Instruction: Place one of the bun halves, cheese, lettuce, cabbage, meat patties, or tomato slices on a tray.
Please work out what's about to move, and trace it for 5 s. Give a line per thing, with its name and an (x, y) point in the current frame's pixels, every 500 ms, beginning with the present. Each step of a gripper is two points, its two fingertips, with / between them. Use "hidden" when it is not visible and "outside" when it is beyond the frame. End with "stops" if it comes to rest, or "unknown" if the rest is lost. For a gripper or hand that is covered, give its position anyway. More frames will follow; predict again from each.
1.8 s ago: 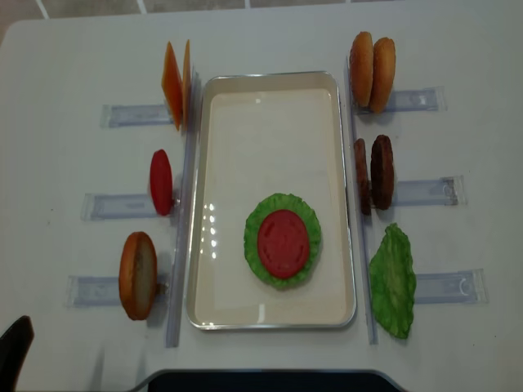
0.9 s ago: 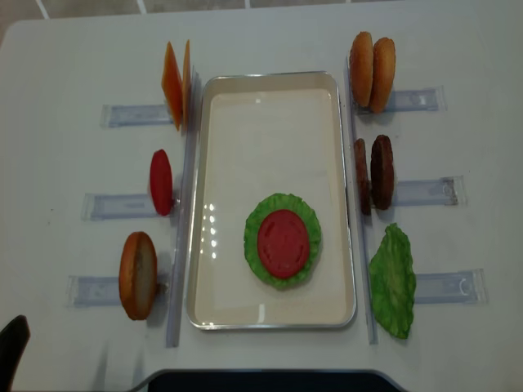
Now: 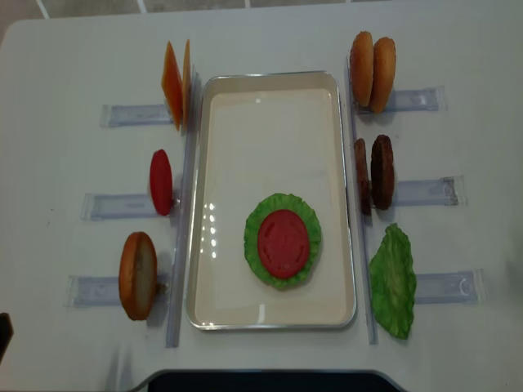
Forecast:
right gripper: outside outside (518, 109)/(521, 109) (467, 119)/(492, 119) (407, 130)/(450, 131) (363, 144)/(406, 145) (351, 142)/(393, 143) (341, 156)/(383, 156) (341, 167)/(381, 165) (346, 172)/(378, 171) (360, 169)/(376, 169)

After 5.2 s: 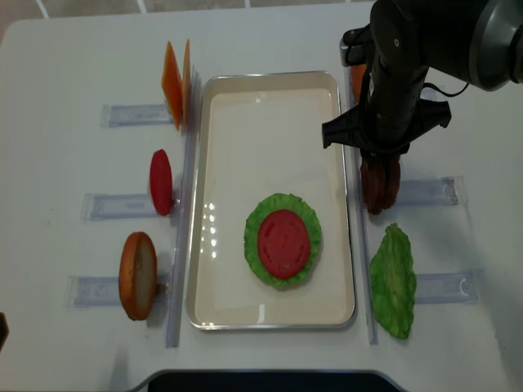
brown meat patty: (373, 176) (374, 179) (366, 164) (351, 157) (327, 163) (278, 189) (260, 198) (270, 211) (275, 220) (275, 225) (275, 229)
right gripper: (367, 166)/(377, 166) (368, 167)/(377, 167) (361, 154)/(371, 154) (350, 148)/(359, 149) (330, 153)/(338, 157) (282, 180)/(290, 184) (264, 193)/(271, 195) (275, 207)/(282, 209) (279, 216)/(286, 218) (279, 221)/(286, 223) (279, 226)/(285, 228)

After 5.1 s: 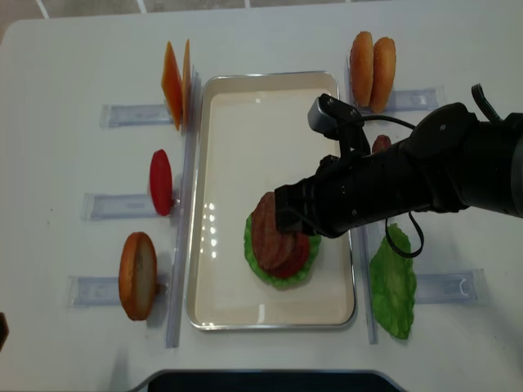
right gripper: (279, 227)/(285, 229) (280, 227)/(286, 229) (277, 222)/(293, 229) (279, 213)/(303, 224) (290, 194)/(315, 207) (313, 175)/(339, 183) (375, 162)/(407, 163) (462, 148)/(500, 148) (496, 155)/(521, 156) (512, 166)/(521, 167) outside

